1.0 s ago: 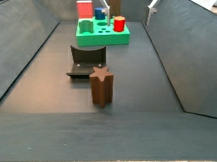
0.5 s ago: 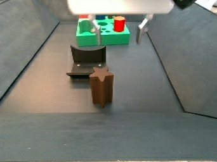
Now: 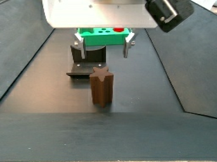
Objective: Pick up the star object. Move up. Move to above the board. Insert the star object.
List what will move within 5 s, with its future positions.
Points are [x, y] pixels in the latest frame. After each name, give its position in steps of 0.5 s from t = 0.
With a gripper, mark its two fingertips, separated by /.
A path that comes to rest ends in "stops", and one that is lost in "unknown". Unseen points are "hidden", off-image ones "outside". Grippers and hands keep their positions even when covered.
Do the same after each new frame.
brown star-shaped peg: [102, 87] [102, 87] [98, 88] [98, 87] [98, 86] [97, 78] [95, 61] [93, 36] [93, 19] hidden hidden
gripper: [88, 56]/[123, 56] [81, 72]/[115, 72] [80, 81]/[112, 80] [90, 80]/[104, 80] [91, 80]/[105, 80] [89, 71]/[104, 71] [87, 53]/[104, 52] [82, 24]/[102, 24] outside outside outside

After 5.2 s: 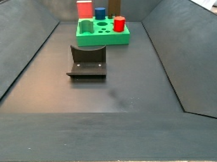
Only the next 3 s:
brown star-shaped peg: hidden hidden hidden hidden [117, 0] [116, 5] [116, 10]
gripper: outside outside outside outside outside outside [113, 5]/[120, 6]

